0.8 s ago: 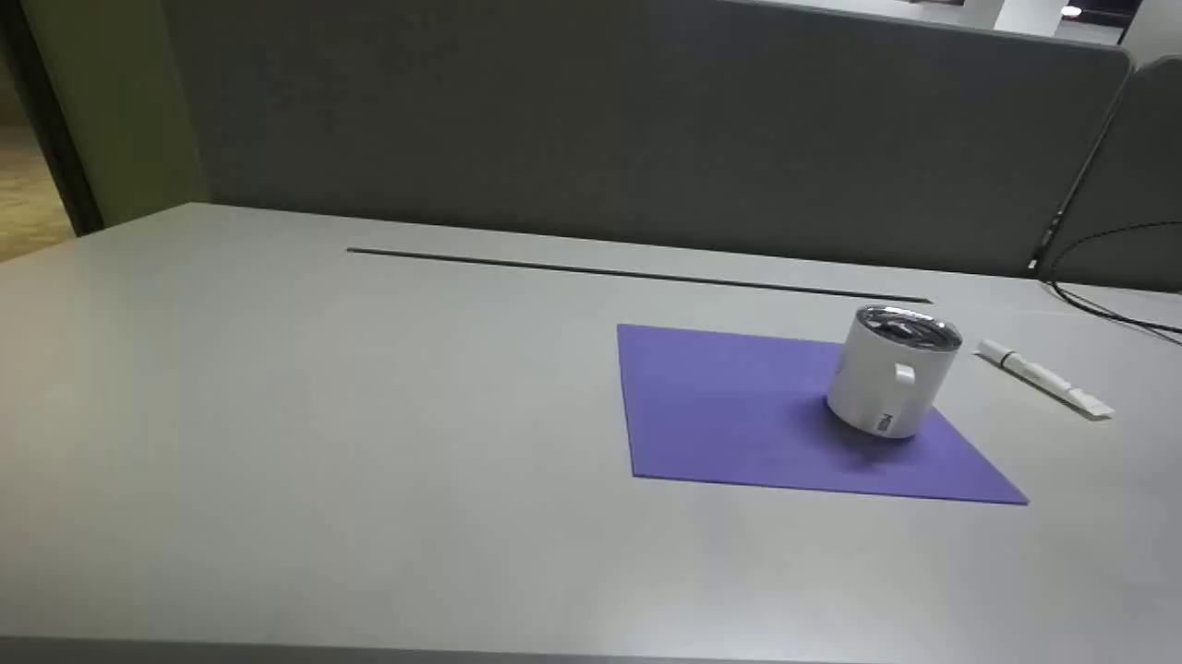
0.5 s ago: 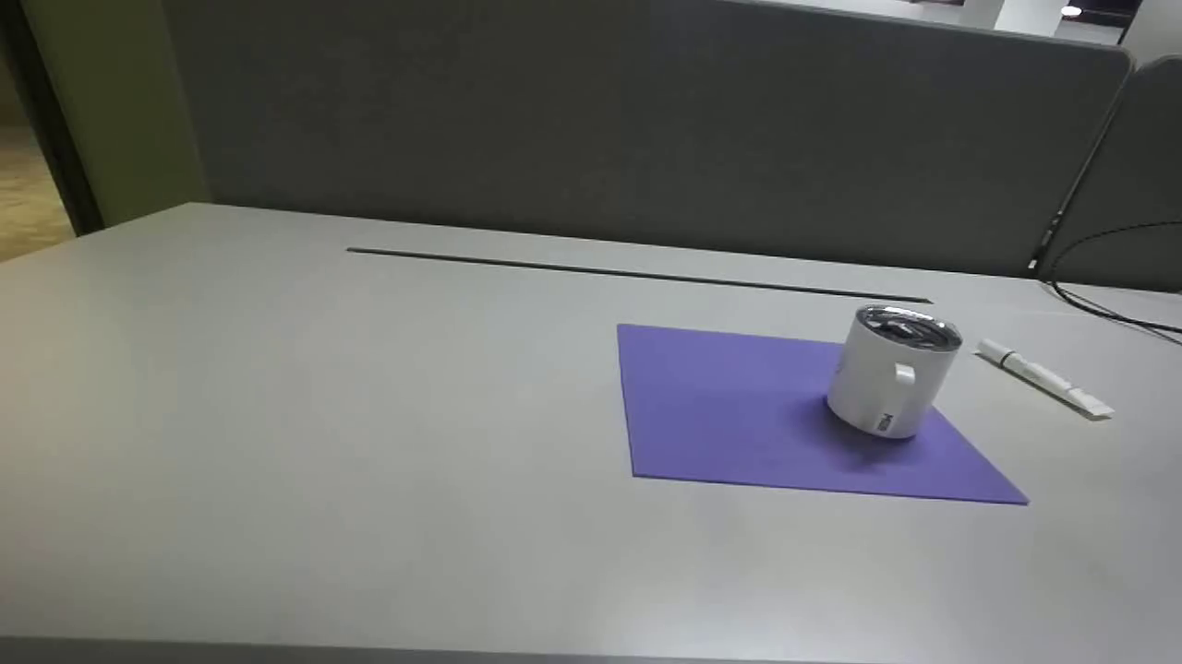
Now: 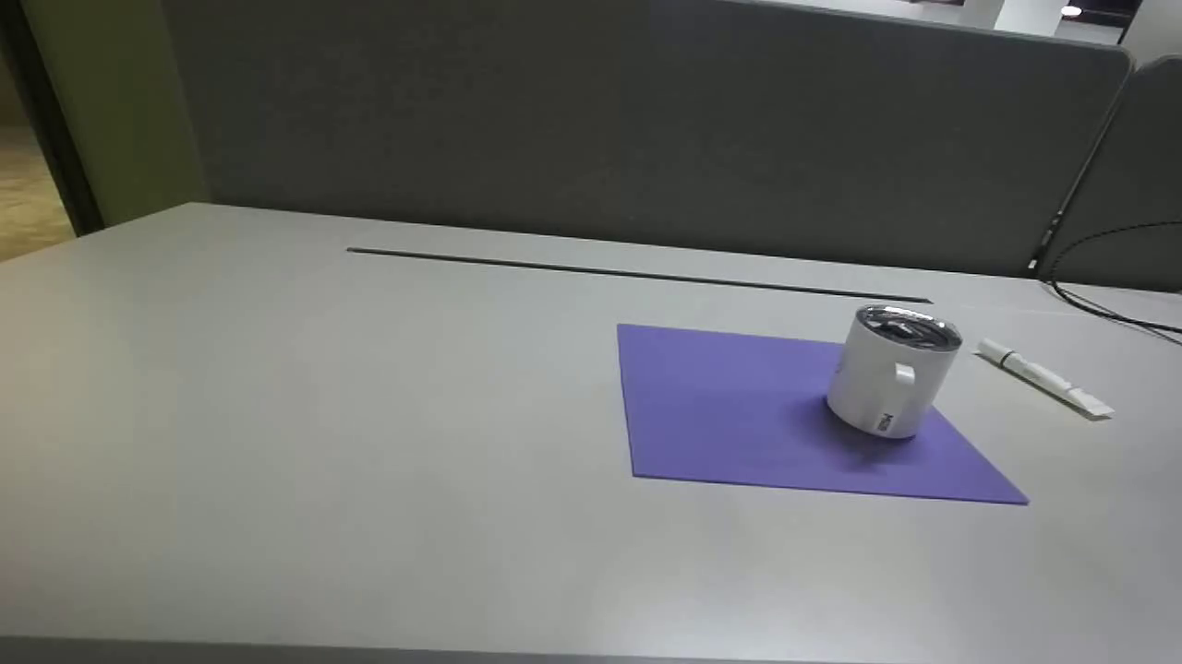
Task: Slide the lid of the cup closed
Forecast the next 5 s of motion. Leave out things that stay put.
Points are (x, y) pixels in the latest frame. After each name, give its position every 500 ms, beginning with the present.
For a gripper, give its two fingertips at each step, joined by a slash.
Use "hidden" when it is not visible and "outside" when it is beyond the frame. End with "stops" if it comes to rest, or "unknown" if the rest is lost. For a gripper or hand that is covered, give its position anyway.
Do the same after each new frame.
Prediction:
black two-finger gripper: outside outside outside (1027, 40)/(1043, 44) (1024, 49)/(1040, 53) (999, 125)/(1013, 129) (960, 223)/(973, 227) (921, 289)/(933, 293) (897, 307)/(910, 311) (889, 319)/(902, 323) (892, 324)/(905, 327)

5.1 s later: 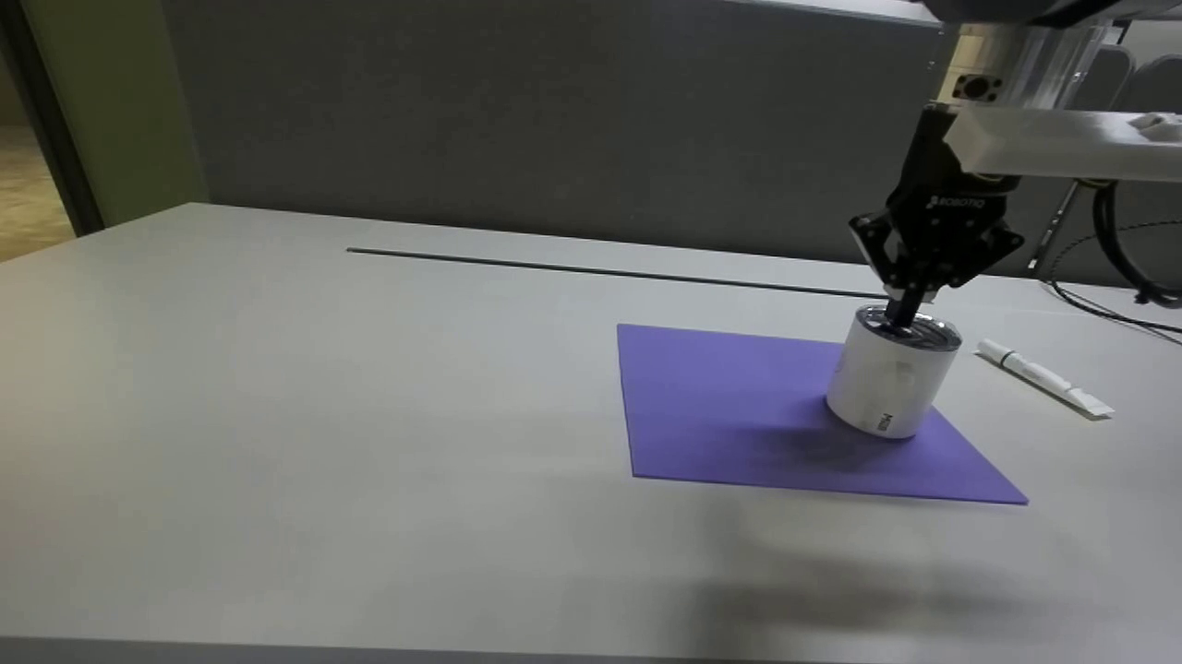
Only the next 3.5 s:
black two-finger gripper: (890, 325)/(903, 328) (887, 332)/(898, 334) (893, 334)/(906, 335) (895, 334)/(908, 336) (912, 289)/(943, 294) (932, 233)/(985, 241) (929, 204)/(1019, 218) (920, 194)/(1040, 212)

